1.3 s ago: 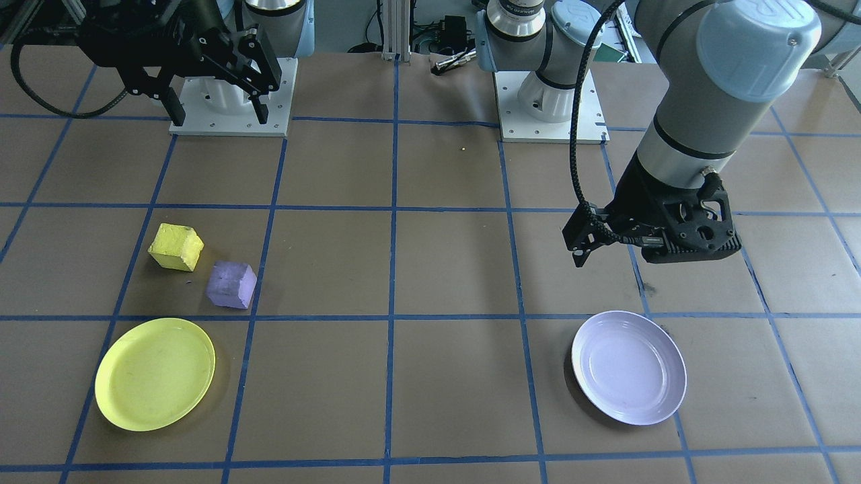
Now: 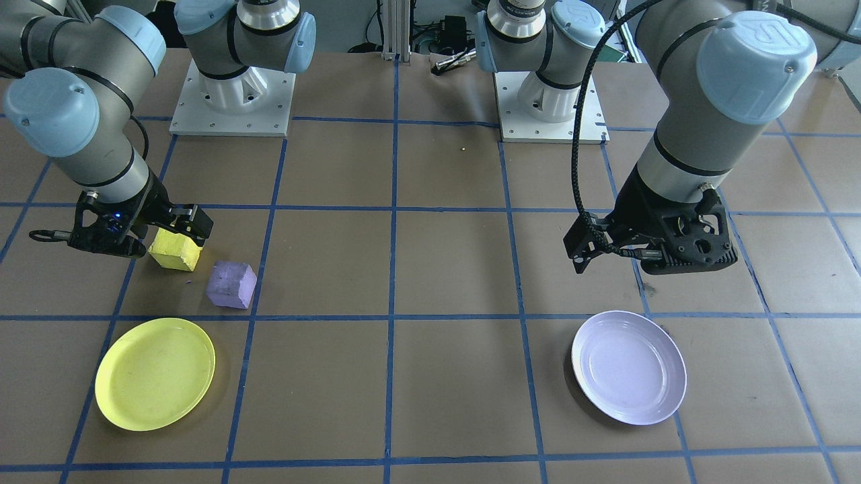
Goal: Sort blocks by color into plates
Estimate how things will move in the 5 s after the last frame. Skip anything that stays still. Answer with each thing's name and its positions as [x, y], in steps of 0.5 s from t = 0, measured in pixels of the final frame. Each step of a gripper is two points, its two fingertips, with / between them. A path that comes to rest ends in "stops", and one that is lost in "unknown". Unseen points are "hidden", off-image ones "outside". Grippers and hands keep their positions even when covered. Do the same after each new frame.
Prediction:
yellow foam block: [176, 247] [176, 247] [176, 247] [171, 249] [156, 258] [153, 304] [150, 349] [148, 375] stops
robot's right gripper: [200, 241]/[146, 233] [195, 247]/[147, 236] [190, 252]/[156, 246] [179, 250]/[179, 250] [153, 261]/[153, 261] [138, 341]/[135, 341] [171, 363]/[112, 364] [177, 355]/[115, 353] [234, 309]/[176, 302] [254, 298]/[202, 293] [239, 292]/[231, 291]

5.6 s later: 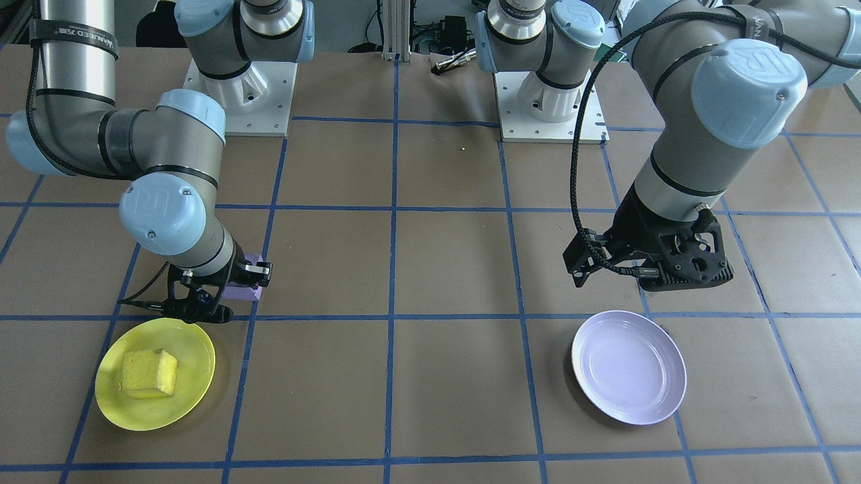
purple foam block: [239, 277] [325, 263] [411, 249] [435, 252] [439, 256] stops
robot's left gripper: [641, 275]/[579, 281] [641, 276]/[579, 281] [641, 277]/[579, 282] [644, 277]/[582, 282] [643, 277]/[582, 282] [641, 277]/[579, 281] [614, 275]/[553, 277] [524, 253]/[469, 250] [492, 240]/[441, 235] [476, 246]/[428, 240] [462, 253]/[420, 246]
robot's right gripper: [245, 283]/[239, 283] [346, 256]/[341, 256] [423, 252]/[415, 252] [454, 260]/[420, 259] [465, 260]/[418, 258] [457, 249]/[406, 247] [352, 231]/[294, 233] [263, 171]/[193, 175] [256, 157]/[183, 159] [255, 166]/[182, 168] [255, 173]/[182, 176]

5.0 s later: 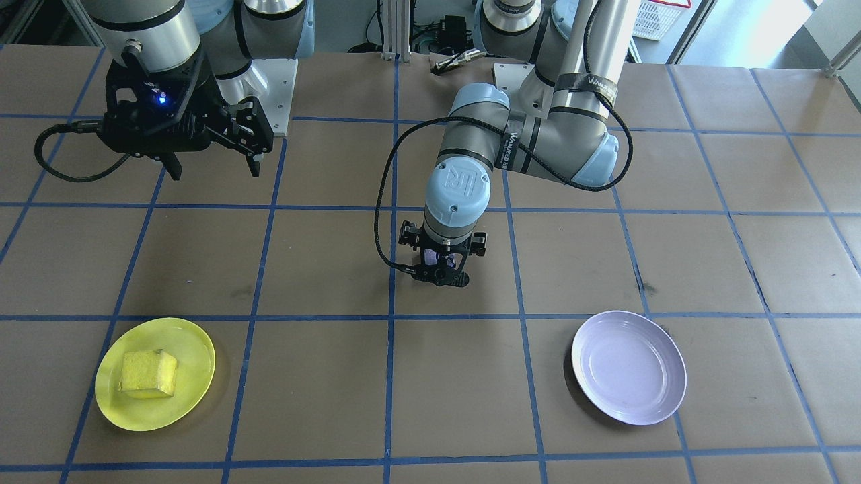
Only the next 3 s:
purple foam block: [439, 258] [453, 265] [468, 271] [500, 285] [571, 316] [641, 347] [634, 380]
robot's left gripper: [462, 253]/[420, 246] [439, 253]/[439, 253] [443, 251]/[443, 251] [516, 287]/[516, 287] [621, 326]/[621, 326] [670, 339]/[635, 336] [675, 349]/[622, 343]

